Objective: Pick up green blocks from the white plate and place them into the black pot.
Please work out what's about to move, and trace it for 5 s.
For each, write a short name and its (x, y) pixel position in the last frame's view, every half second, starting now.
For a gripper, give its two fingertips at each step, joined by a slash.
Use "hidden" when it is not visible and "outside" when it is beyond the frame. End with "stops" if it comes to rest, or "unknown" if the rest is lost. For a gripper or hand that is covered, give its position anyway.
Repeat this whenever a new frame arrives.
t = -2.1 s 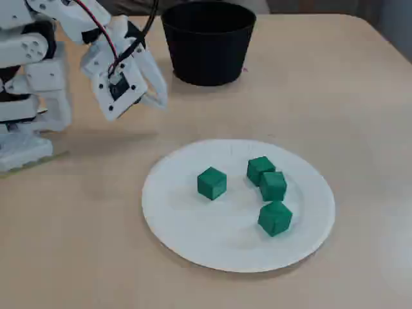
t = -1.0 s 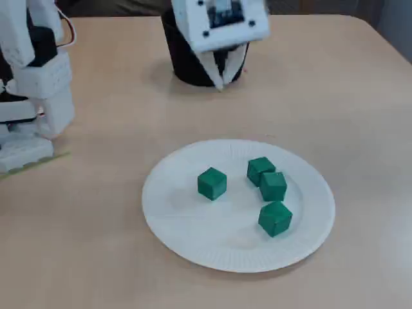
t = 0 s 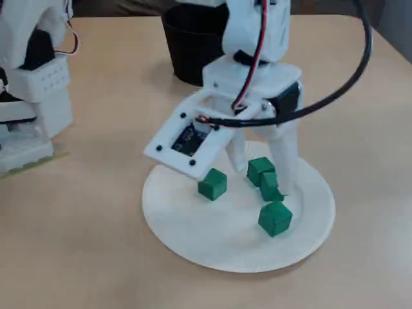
green block: (275, 218) (275, 218) (275, 217) (302, 187) (296, 129) (257, 65) (219, 1) hidden hidden hidden hidden
gripper: (244, 177)/(282, 194) (248, 192)/(284, 212) (264, 210)/(293, 226) (283, 211)/(298, 218) (296, 5)/outside outside (216, 5)/outside (222, 28)/(222, 28) (195, 96)/(195, 96) (178, 141)/(215, 161) (187, 163)/(228, 187)

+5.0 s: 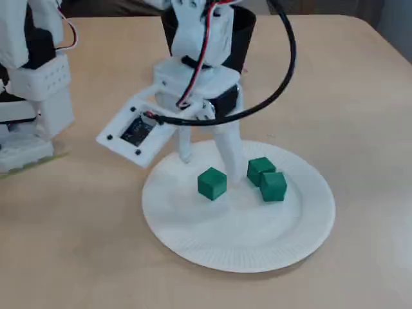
green block: (212, 183) (212, 183) (250, 132) hidden hidden hidden hidden hidden hidden hidden hidden
gripper: (187, 163)/(228, 187) (199, 182)/(225, 197) (236, 166)/(250, 169) outside outside (216, 8)/outside (226, 44)/(226, 44) (221, 127)/(221, 127) (219, 157)/(219, 157) (235, 155)/(289, 147) (243, 167)/(300, 160)

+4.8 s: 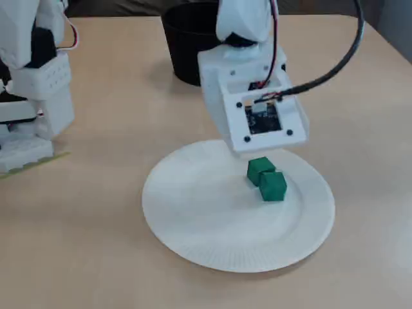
green block: (273, 186) (273, 186) hidden (302, 149) hidden (214, 1) hidden hidden hidden hidden hidden
gripper: (242, 157)/(301, 149) (245, 174)/(300, 169) (253, 192)/(275, 192) (278, 178)/(295, 176) outside (210, 5)/outside (206, 17)/(227, 1) (222, 39)/(222, 39) (237, 118)/(237, 118) (242, 148)/(242, 148) (243, 156)/(283, 136)

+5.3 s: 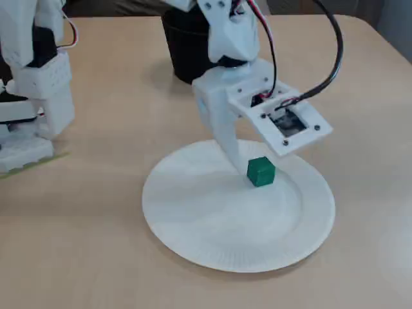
green block: (261, 171) (273, 146) (285, 120) (283, 92) (258, 58) (234, 25) hidden hidden hidden hidden hidden
gripper: (245, 168)/(287, 149) (245, 183)/(274, 171) (250, 186)/(264, 181) (296, 2)/outside outside (226, 11)/outside outside outside (168, 75)/(168, 75) (168, 108)/(168, 108) (168, 108)/(168, 108)

